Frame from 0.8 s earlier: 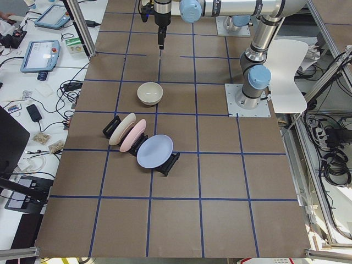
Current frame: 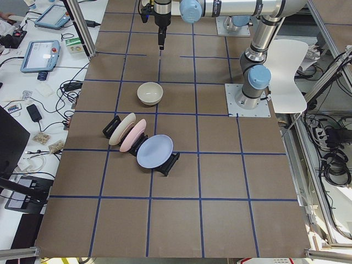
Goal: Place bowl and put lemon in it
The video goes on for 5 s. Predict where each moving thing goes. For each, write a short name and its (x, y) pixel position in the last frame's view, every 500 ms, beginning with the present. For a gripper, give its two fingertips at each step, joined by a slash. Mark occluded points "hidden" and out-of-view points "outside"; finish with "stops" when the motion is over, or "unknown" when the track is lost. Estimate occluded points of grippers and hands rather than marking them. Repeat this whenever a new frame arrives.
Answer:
cream bowl: (150, 94) (150, 94) (150, 94) (150, 94) (150, 94) (150, 93) (151, 91) (152, 82) (155, 63) (157, 46) (158, 48)
left gripper: (162, 50)/(162, 46) (160, 70)/(159, 65) (158, 90)/(157, 85) (157, 102)/(156, 97) (156, 107)/(156, 101) (155, 108)/(155, 103) (152, 103)/(152, 99) (151, 92)/(151, 89) (155, 72)/(155, 69) (158, 55)/(158, 52) (155, 57)/(154, 54)

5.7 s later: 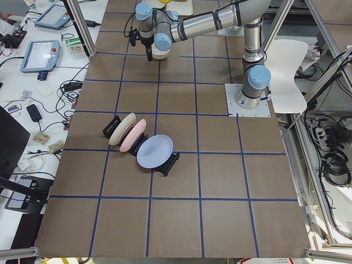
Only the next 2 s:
yellow lemon: (164, 1) (161, 25) (159, 43) (159, 49) (159, 51)
left gripper: (150, 61)/(150, 56) (152, 54)/(152, 49) (155, 49)/(155, 45) (157, 48)/(157, 44) (159, 48)/(158, 44)

